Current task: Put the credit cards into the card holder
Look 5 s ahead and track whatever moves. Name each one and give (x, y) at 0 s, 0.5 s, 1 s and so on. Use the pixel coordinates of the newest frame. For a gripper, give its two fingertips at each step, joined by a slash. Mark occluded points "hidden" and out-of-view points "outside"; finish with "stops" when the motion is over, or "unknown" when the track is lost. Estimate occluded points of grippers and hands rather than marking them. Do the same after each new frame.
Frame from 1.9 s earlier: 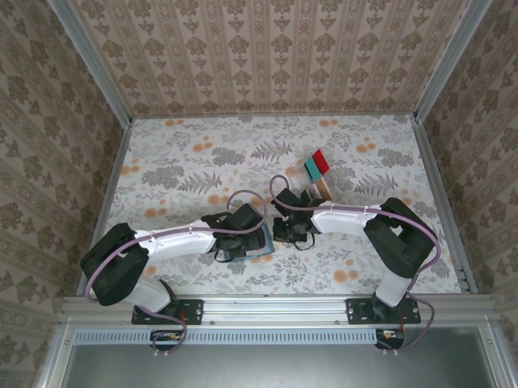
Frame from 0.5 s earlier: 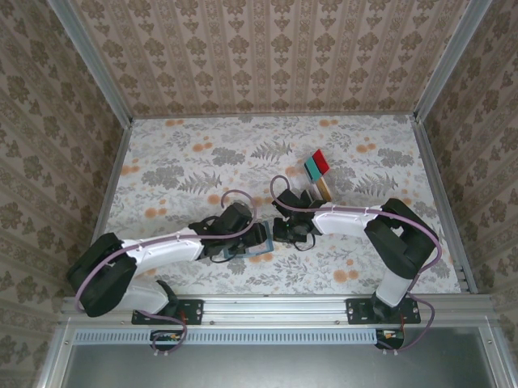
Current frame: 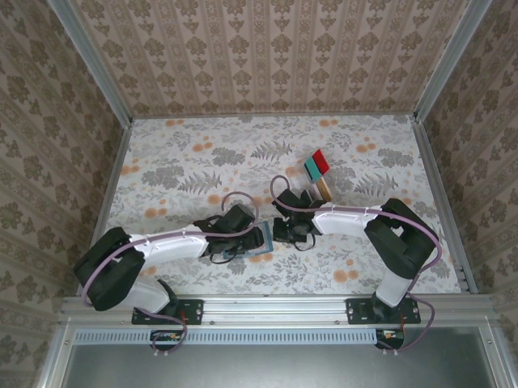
black credit card: (307, 201) (307, 201) (307, 201) (307, 202) (307, 203) (309, 203) (311, 204) (313, 204) (316, 203) (319, 201) (320, 200)
robot's left gripper: (245, 243)/(258, 239) (249, 242)/(258, 239) (246, 237)/(258, 234) (243, 233)/(258, 229) (242, 229)/(259, 225) (242, 229)/(259, 225) (242, 229)/(258, 224) (242, 229)/(258, 225) (243, 230)/(259, 225) (243, 230)/(259, 226) (242, 226)/(258, 221)
robot's right gripper: (277, 238)/(279, 239) (277, 238)/(279, 239) (283, 236)/(292, 236) (318, 189)/(330, 188) (323, 193)/(333, 191) (326, 192)/(334, 189) (329, 189)/(336, 186) (331, 187)/(336, 185) (333, 187)/(337, 185) (333, 187)/(334, 187) (330, 189)/(331, 189)

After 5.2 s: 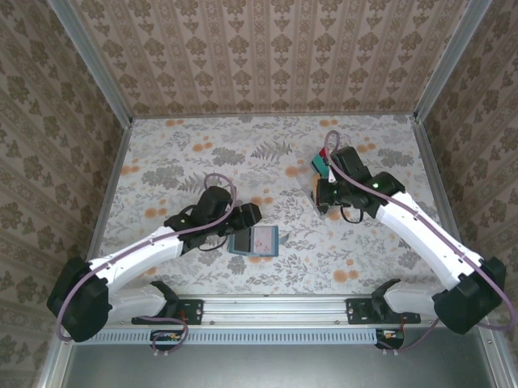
blue card holder: (254, 240) (254, 240) (254, 240) (254, 240) (254, 240) (254, 240) (254, 240) (254, 240) (254, 240) (260, 239) (265, 240)
orange credit card: (316, 192) (282, 199) (267, 197) (265, 197) (264, 198) (264, 199) (274, 218) (277, 228) (278, 234) (274, 232) (269, 230)
robot's left gripper: (244, 221)/(259, 214) (249, 208)/(261, 199) (256, 201)/(264, 194) (256, 201)/(258, 199) (255, 197)/(256, 197) (255, 200)/(255, 200) (222, 231)/(240, 220) (214, 243)/(232, 235) (226, 241)/(232, 238) (235, 242)/(237, 241) (239, 242)/(241, 241)
robot's right gripper: (321, 192)/(321, 192) (285, 200)/(286, 200) (273, 200)/(273, 200) (269, 202)/(271, 203) (267, 200)/(270, 202) (268, 200)/(269, 200) (279, 218)/(279, 218) (282, 236)/(282, 236) (278, 236)/(279, 236) (274, 232)/(275, 232) (272, 231)/(272, 231)

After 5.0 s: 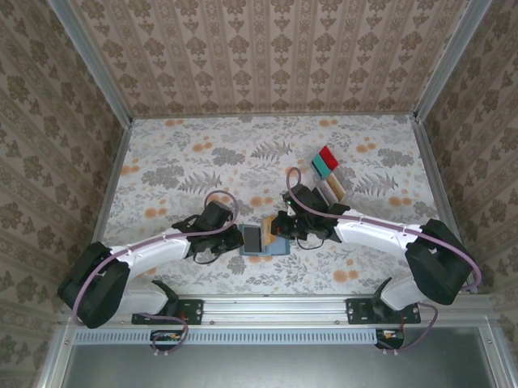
orange credit card: (269, 230) (270, 231) (280, 225) (280, 225) (264, 238) (260, 241) stops
robot's right gripper: (272, 231)/(272, 231) (273, 233)/(273, 233) (288, 227)/(289, 227) (278, 232)/(278, 232) (269, 239)/(269, 239) (267, 241)/(267, 241) (264, 242)/(264, 242) (264, 239)/(265, 239) (258, 238)/(260, 238) (262, 239)/(268, 240) (262, 236)/(269, 236)

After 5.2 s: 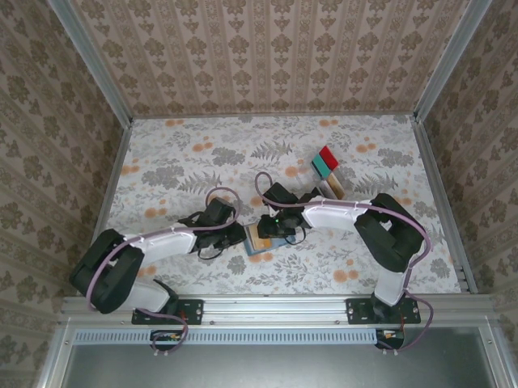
black credit card: (320, 200) (320, 200) (320, 200) (320, 200) (320, 200) (318, 201) (314, 202) (311, 203) (309, 203) (307, 203) (303, 202)
clear stand with coloured cards: (324, 182) (324, 182) (324, 182) (324, 182) (324, 182) (323, 182) (320, 183) (318, 184) (317, 184) stops
robot's left gripper: (238, 238)/(243, 236) (243, 236)/(245, 235) (243, 236)/(245, 235) (242, 236)/(245, 235) (235, 226)/(241, 223) (244, 210)/(253, 207) (245, 210)/(255, 207) (243, 209)/(255, 205) (242, 217)/(258, 212) stops
robot's right gripper: (262, 234)/(269, 234) (257, 235)/(263, 235) (266, 228)/(273, 229) (263, 236)/(267, 236) (287, 208)/(298, 208) (344, 169)/(358, 176) (328, 173)/(338, 181) (332, 176)/(342, 179) (308, 199)/(316, 197) stops

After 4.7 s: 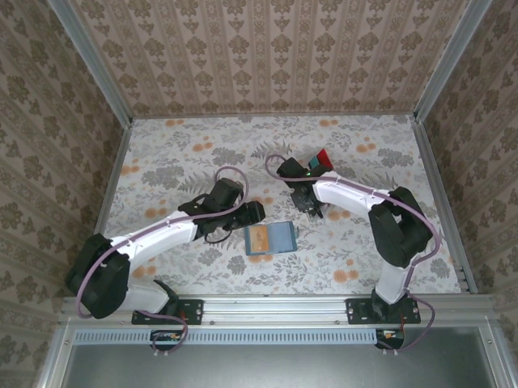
robot's right gripper: (309, 203)/(316, 200) (314, 199)/(318, 197) (312, 200)/(318, 198) (313, 201)/(318, 198) (315, 199)/(319, 196) (317, 198)/(320, 196) (318, 195)/(319, 195) (313, 201)/(314, 200) (312, 203)/(315, 202) (317, 196)/(318, 196) (319, 196)/(319, 196)

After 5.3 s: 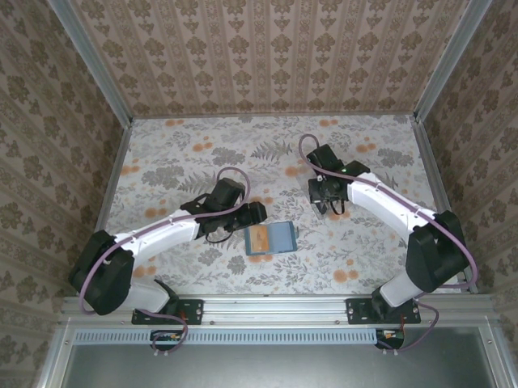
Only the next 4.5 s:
black credit card: (315, 197) (296, 200) (281, 201) (277, 202) (275, 201) (272, 200) (272, 201) (274, 203) (269, 195) (269, 194)
robot's left gripper: (246, 221)/(263, 215) (259, 212)/(273, 204) (268, 202)/(277, 195) (270, 200)/(272, 198) (267, 199)/(267, 199) (264, 199)/(272, 189) (257, 202)/(267, 189) (246, 201)/(257, 190) (258, 198)/(264, 193) (261, 193)/(262, 193)
robot's right gripper: (321, 193)/(321, 193) (301, 198)/(301, 198) (286, 201)/(286, 201) (282, 202)/(283, 202) (281, 204)/(281, 204) (277, 199)/(277, 199) (277, 200)/(277, 200) (280, 203)/(281, 203) (276, 194)/(276, 194) (275, 195)/(275, 195)

